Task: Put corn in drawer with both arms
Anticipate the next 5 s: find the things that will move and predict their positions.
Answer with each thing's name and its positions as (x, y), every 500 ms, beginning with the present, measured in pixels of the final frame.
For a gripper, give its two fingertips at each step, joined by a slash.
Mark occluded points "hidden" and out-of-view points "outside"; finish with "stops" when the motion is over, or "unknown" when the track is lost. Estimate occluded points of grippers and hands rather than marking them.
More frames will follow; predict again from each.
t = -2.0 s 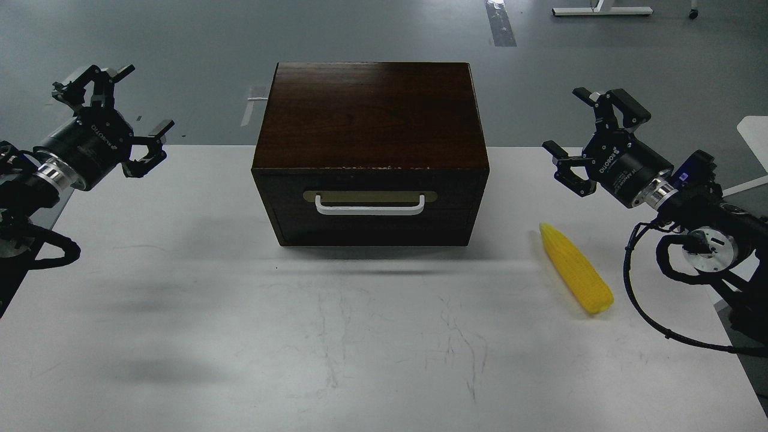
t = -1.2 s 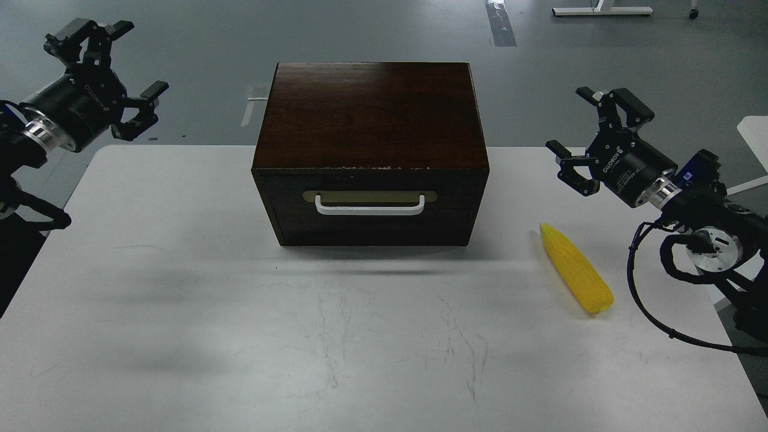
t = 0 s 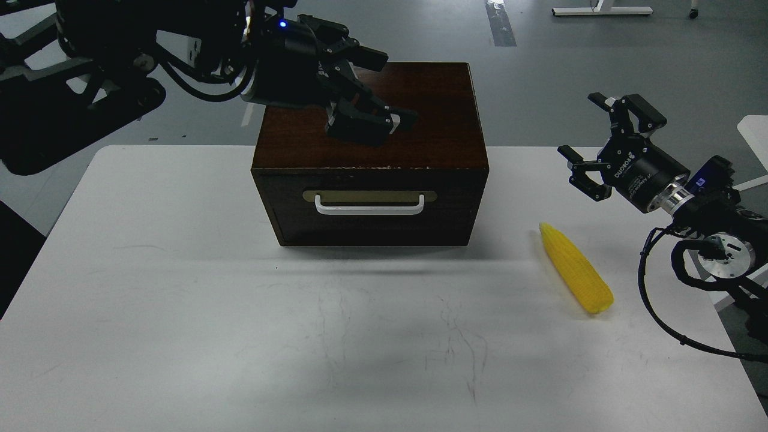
wooden drawer with white handle: (371, 188) (371, 188) (371, 188) (371, 188) (371, 188) (371, 188) (371, 188) (371, 188) (371, 188) (371, 193) (371, 207)
robot's left gripper: (415, 121)/(388, 68) (403, 179)/(401, 118) (402, 215)/(405, 157) (384, 232)/(388, 176) (366, 239)/(372, 185) (366, 243)/(374, 189) (358, 249)/(366, 196) (356, 251)/(365, 198) (353, 258)/(363, 205) (357, 274)/(368, 221) (358, 301)/(372, 246)
robot's right gripper: (594, 98)/(564, 147) (597, 100)/(567, 148) (602, 103)/(572, 151) (604, 103)/(573, 151) (605, 107)/(574, 154) (605, 107)/(573, 154) stops

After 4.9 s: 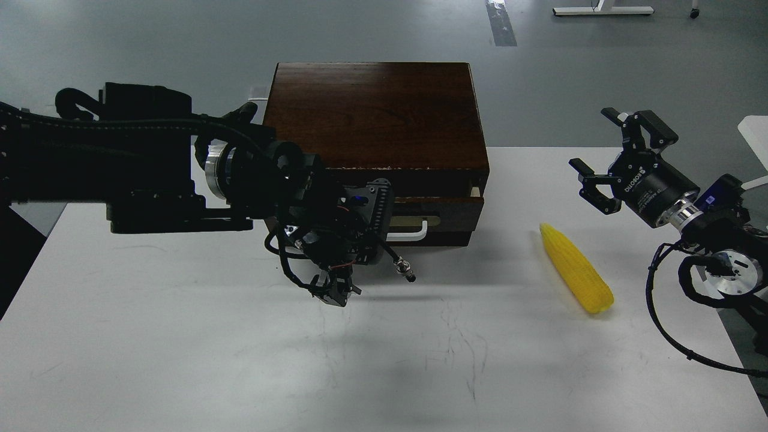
wooden drawer with white handle: (371, 205) (371, 217) (371, 223) stops
robot's left gripper: (356, 296)/(370, 241) (363, 313)/(378, 257) (362, 330)/(379, 272) (364, 309)/(381, 251) (390, 267)/(402, 199) (454, 161)/(422, 118) outside/(286, 23) outside/(185, 54) (176, 44)/(214, 98) (202, 65)/(233, 117) (204, 64)/(236, 116)
robot's right gripper: (607, 113)/(576, 159) (607, 113)/(576, 160) (607, 115)/(576, 161) (607, 116)/(575, 162) (611, 117)/(580, 163) (620, 117)/(588, 164) (625, 122)/(594, 169) (646, 115)/(635, 163) (598, 206)/(630, 212) (561, 249)/(596, 245) (565, 274)/(591, 269)

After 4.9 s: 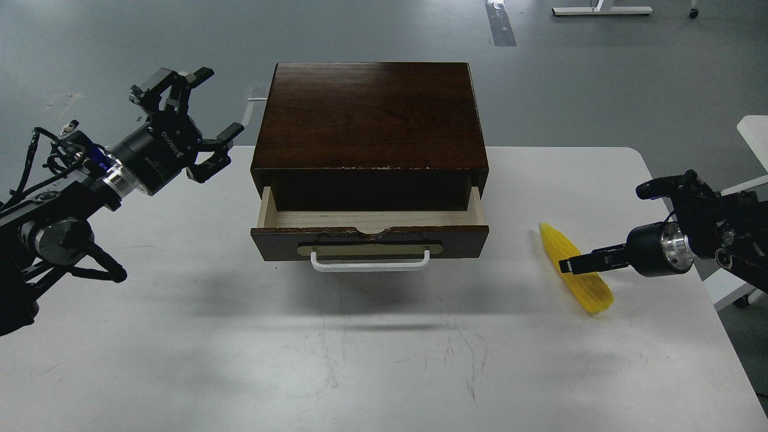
yellow corn cob: (577, 269) (576, 270) (578, 165) (518, 156) (442, 171) (372, 186) (383, 192) (385, 193) (385, 193) (398, 203) (403, 210)
robot's left gripper: (205, 65)/(236, 117) (203, 64)/(234, 115) (197, 58)/(229, 110) (195, 55)/(228, 107) (191, 53)/(225, 105) stops
robot's right gripper: (565, 270)/(598, 263) (574, 278)/(574, 278) (584, 175)/(584, 175) (480, 113)/(480, 113) (405, 166)/(405, 166) (390, 188)/(390, 188) (403, 209)/(402, 182) (403, 210)/(402, 182) (403, 213)/(402, 177) (401, 212)/(400, 174) (388, 158)/(407, 107)

